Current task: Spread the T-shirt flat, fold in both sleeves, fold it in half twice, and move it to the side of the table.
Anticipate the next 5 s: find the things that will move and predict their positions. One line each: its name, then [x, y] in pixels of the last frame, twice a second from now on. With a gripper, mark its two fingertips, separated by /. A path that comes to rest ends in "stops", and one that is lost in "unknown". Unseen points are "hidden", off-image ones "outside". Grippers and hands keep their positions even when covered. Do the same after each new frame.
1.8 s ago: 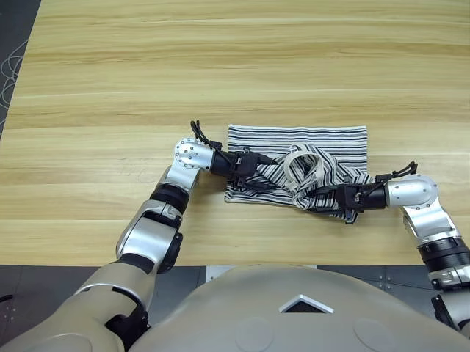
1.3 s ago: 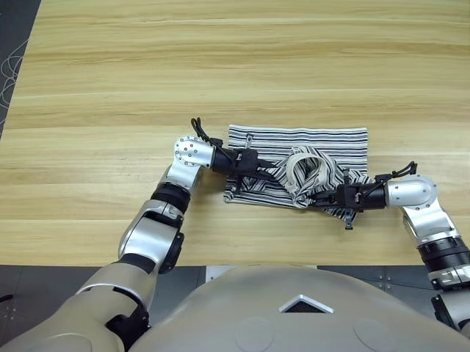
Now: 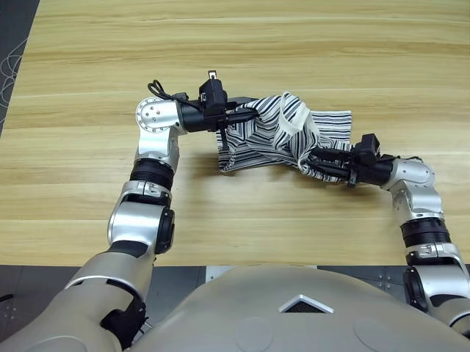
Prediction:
black and white striped T-shirt: [288, 136] [288, 136] [288, 137] [286, 131] [272, 67] [259, 23] [268, 59] [248, 146] [245, 173] [248, 182] [292, 128]
left gripper: [260, 105]/[258, 113] [259, 106]/[258, 114] [259, 108]/[258, 116] [252, 97]/[252, 105] [211, 3]/[216, 10] outside [173, 59]/[178, 70] [217, 158]/[204, 176] [225, 152]/[216, 180] [224, 121]/[224, 159] [239, 122]/[239, 161]
right gripper: [310, 151]/[305, 163] [309, 166]/[308, 184] [305, 168]/[304, 180] [316, 146]/[314, 151] [350, 56]/[346, 61] outside [377, 21]/[372, 26] [335, 155]/[334, 162] [294, 157]/[293, 174] [256, 128]/[255, 153] [321, 76]/[319, 100]

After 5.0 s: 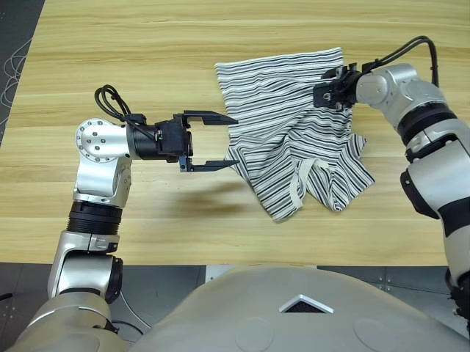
black and white striped T-shirt: [292, 128] [303, 125] [303, 125] [303, 125] [301, 125] [300, 125] [300, 125] [300, 125] [297, 126] [293, 127] [289, 127]
left gripper: [239, 122]/[239, 161] [246, 89]/[258, 120] [225, 93]/[238, 120] [225, 109]/[237, 136] [230, 117]/[238, 144] [207, 123]/[210, 150] [211, 125]/[215, 154] [235, 123]/[238, 153] [233, 122]/[232, 150] [221, 121]/[215, 146] [209, 119]/[198, 142]
right gripper: [321, 76]/[319, 100] [339, 73]/[336, 98] [339, 72]/[336, 96] [339, 72]/[336, 96] [338, 75]/[335, 98] [332, 76]/[329, 99] [328, 76]/[325, 99] [327, 76]/[325, 99] [326, 76]/[323, 99] [324, 76]/[322, 100] [322, 77]/[320, 100]

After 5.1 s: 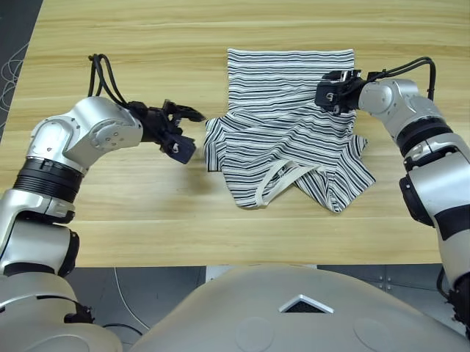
black and white striped T-shirt: [289, 128] [285, 135] [281, 143] [286, 135] [287, 133] [285, 133] [273, 133] [266, 133] stops
left gripper: [206, 119]/[195, 142] [242, 143]/[232, 165] [278, 168]/[270, 189] [292, 195]/[283, 219] [303, 108]/[299, 146] [253, 55]/[260, 89] [220, 63]/[229, 91] [200, 67]/[210, 93] outside [141, 118]/[154, 131] [160, 163]/[172, 173]
right gripper: [322, 77]/[319, 100] [315, 75]/[312, 98] [308, 74]/[305, 96] [313, 71]/[310, 93] [311, 67]/[308, 91] [303, 71]/[302, 97] [292, 106]/[290, 133] [298, 111]/[290, 140] [307, 80]/[293, 112] [321, 78]/[303, 107] [321, 91]/[304, 119]

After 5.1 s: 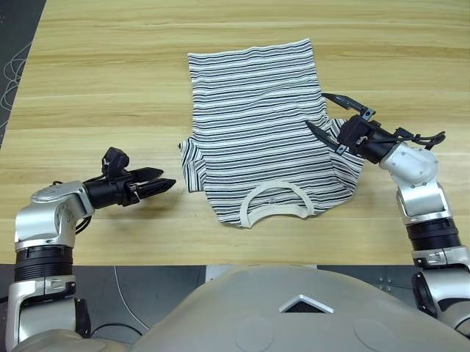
black and white striped T-shirt: [265, 135] [265, 135] [261, 135] [258, 135] [254, 135] [252, 136] [250, 135] [248, 134] [253, 134] [257, 135] [259, 135]
left gripper: [164, 172]/[176, 181] [188, 157]/[200, 168] [184, 159]/[193, 167] [180, 161]/[186, 165] [177, 162]/[180, 164] [176, 160]/[180, 163] [173, 153]/[177, 155] [171, 146]/[175, 149] [194, 144]/[197, 148] [217, 147]/[222, 153] [215, 137]/[221, 145]
right gripper: [321, 94]/[305, 121] [316, 98]/[301, 125] [315, 99]/[300, 124] [314, 99]/[298, 124] [313, 99]/[297, 124] [312, 101]/[296, 126] [309, 104]/[294, 129] [308, 106]/[293, 131] [305, 108]/[291, 133] [301, 111]/[288, 136] [299, 113]/[286, 137]

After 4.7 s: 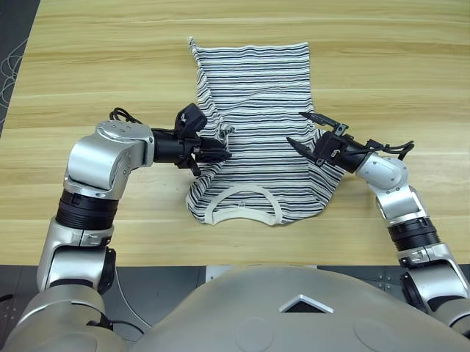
left gripper: [227, 148]/[232, 155] [207, 129]/[213, 138] [187, 132]/[195, 142] [183, 148]/[193, 158] [201, 153]/[209, 164] [227, 159]/[233, 171] [227, 148]/[234, 160] [158, 76]/[172, 87] [154, 78]/[168, 89] stops
right gripper: [299, 113]/[286, 137] [299, 113]/[286, 138] [299, 114]/[287, 138] [301, 114]/[288, 138] [302, 114]/[290, 138] [303, 115]/[291, 139] [322, 120]/[312, 142] [369, 133]/[363, 148] [353, 147]/[349, 159] [340, 161]/[338, 169] [343, 168]/[341, 172]

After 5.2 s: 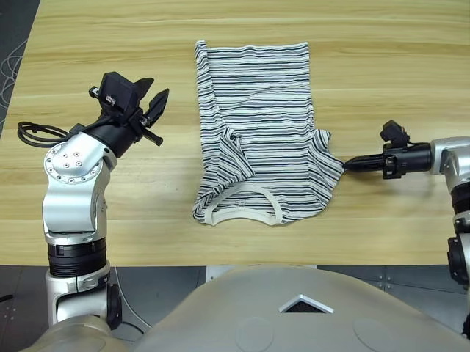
left gripper: [154, 78]/[169, 89] [156, 67]/[171, 78] [159, 60]/[175, 72] [162, 63]/[177, 74] [163, 91]/[176, 110] [181, 132]/[187, 156] [212, 171]/[208, 196] [228, 191]/[221, 211] [230, 199]/[226, 208] [225, 183]/[223, 188] [217, 152]/[214, 159]
right gripper: [344, 164]/[342, 167] [339, 139]/[337, 142] [300, 150]/[298, 154] [283, 153]/[282, 161] [323, 155]/[320, 171] [337, 167]/[335, 186] [308, 186]/[310, 203] [289, 195]/[293, 209] [287, 201]/[289, 207] [289, 182]/[290, 186] [292, 147]/[292, 153]

